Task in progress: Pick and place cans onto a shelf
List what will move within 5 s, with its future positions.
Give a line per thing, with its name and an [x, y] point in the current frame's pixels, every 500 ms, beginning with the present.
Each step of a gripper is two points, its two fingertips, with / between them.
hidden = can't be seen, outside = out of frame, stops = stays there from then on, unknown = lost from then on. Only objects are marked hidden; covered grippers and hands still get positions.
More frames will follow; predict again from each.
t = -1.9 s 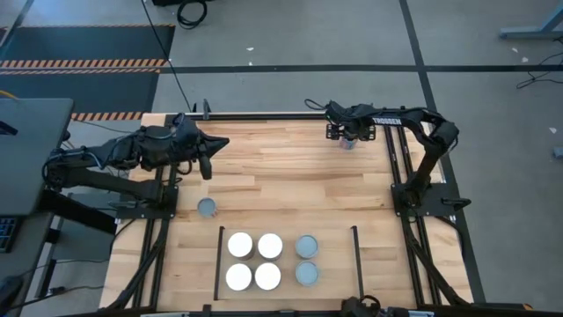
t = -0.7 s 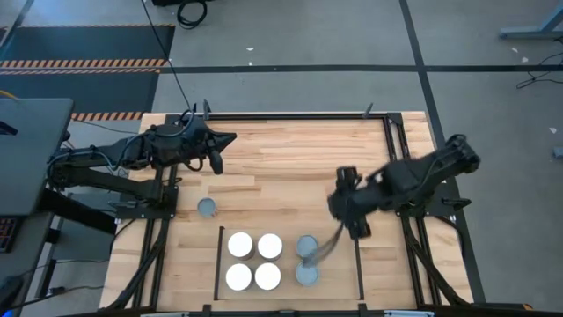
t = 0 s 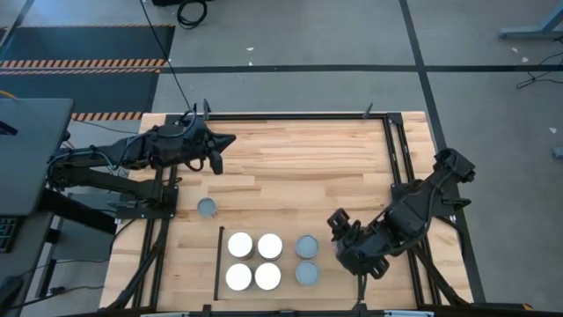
robot's left gripper: [236, 137]/[236, 137] [233, 142]/[234, 143] [234, 142]/[234, 143] [234, 142]/[234, 143] [233, 142]/[234, 143] [233, 142]/[234, 143] [235, 145]/[235, 145] [236, 155]/[237, 156] [233, 154]/[233, 155] [232, 159]/[232, 159] [231, 161]/[231, 162]
robot's right gripper: [346, 258]/[333, 242] [342, 261]/[331, 243] [336, 259]/[326, 241] [334, 259]/[324, 238] [335, 260]/[324, 239] [331, 260]/[320, 239] [346, 247]/[338, 224] [349, 248]/[343, 226] [337, 226]/[333, 206] [333, 234]/[329, 212] [345, 231]/[341, 209]

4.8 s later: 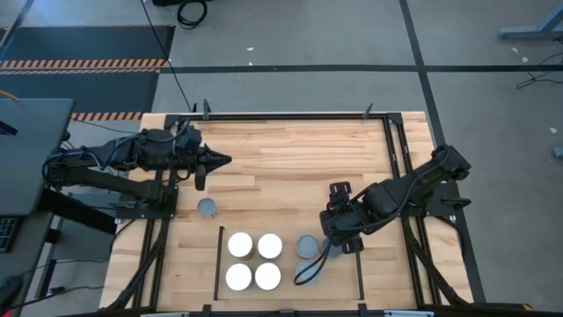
can with grey lid: [208, 208] [208, 208] [208, 208] [218, 200] [231, 191] [242, 184] [255, 183] [263, 184] stops
robot's left gripper: [232, 159]/[232, 159] [212, 183]/[212, 183] [194, 203]/[196, 211] [192, 205]/[198, 223] [233, 185]/[238, 200] [237, 179]/[243, 193] [253, 174]/[259, 188] [261, 177]/[265, 191] [260, 177]/[263, 193] [220, 162]/[226, 178] [191, 156]/[202, 169]
robot's right gripper: [334, 230]/[330, 209] [347, 228]/[346, 206] [339, 188]/[346, 166] [338, 181]/[346, 160] [337, 180]/[345, 158] [336, 180]/[343, 158] [334, 181]/[341, 159] [326, 182]/[334, 160] [297, 189]/[303, 166] [268, 193]/[267, 169] [265, 197]/[261, 178]

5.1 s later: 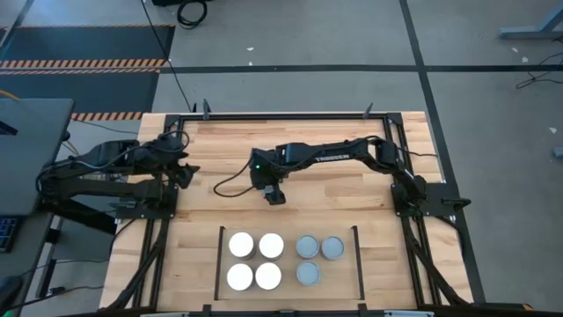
can with grey lid: [263, 184] hidden hidden hidden [311, 212] [336, 263] hidden hidden [333, 272] stops
robot's right gripper: [265, 197]/[261, 178] [267, 196]/[264, 177] [268, 189]/[266, 175] [274, 194]/[275, 176] [304, 220]/[306, 200] [342, 276]/[337, 251] [339, 298]/[330, 275] [334, 290]/[331, 268] [332, 284]/[330, 262] stops

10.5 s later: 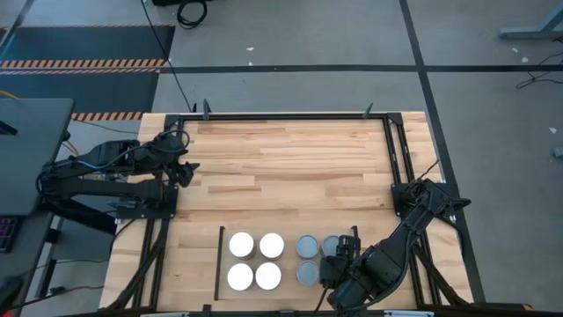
robot's left gripper: [189, 152]/[200, 164] [189, 152]/[200, 164] [189, 152]/[200, 164] [189, 152]/[200, 164] [189, 152]/[200, 164] [189, 152]/[200, 164] [189, 152]/[200, 164] [189, 152]/[200, 164] [189, 152]/[200, 164] [193, 150]/[204, 161] [212, 148]/[214, 166]
robot's right gripper: [335, 288]/[337, 263] [341, 290]/[342, 264] [350, 289]/[350, 264] [348, 288]/[348, 263] [346, 286]/[347, 261] [345, 285]/[347, 261] [356, 285]/[355, 259] [298, 257]/[294, 238] [285, 195]/[284, 192] [279, 176]/[279, 176] [291, 158]/[291, 157]

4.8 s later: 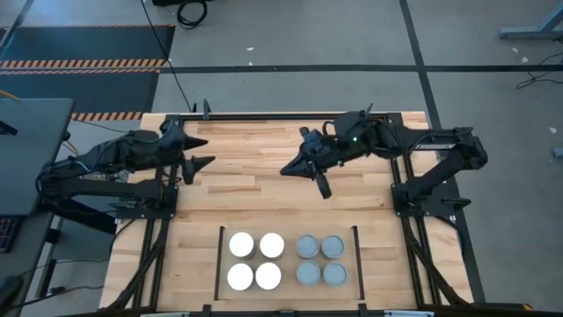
robot's left gripper: [209, 143]/[216, 158] [214, 147]/[210, 168] [231, 147]/[231, 165] [225, 151]/[225, 169] [216, 167]/[211, 187] [225, 167]/[225, 184] [218, 165]/[220, 183] [217, 172]/[214, 192] [220, 176]/[217, 195] [220, 176]/[218, 195] [220, 181]/[216, 200]
robot's right gripper: [280, 174]/[280, 174] [326, 147]/[326, 147] [367, 158]/[367, 158] [380, 161]/[380, 161] [374, 163]/[374, 163] [357, 176]/[357, 176] [354, 180]/[354, 180] [349, 190]/[349, 189] [347, 191]/[347, 191] [350, 185]/[350, 185] [349, 174]/[349, 174]

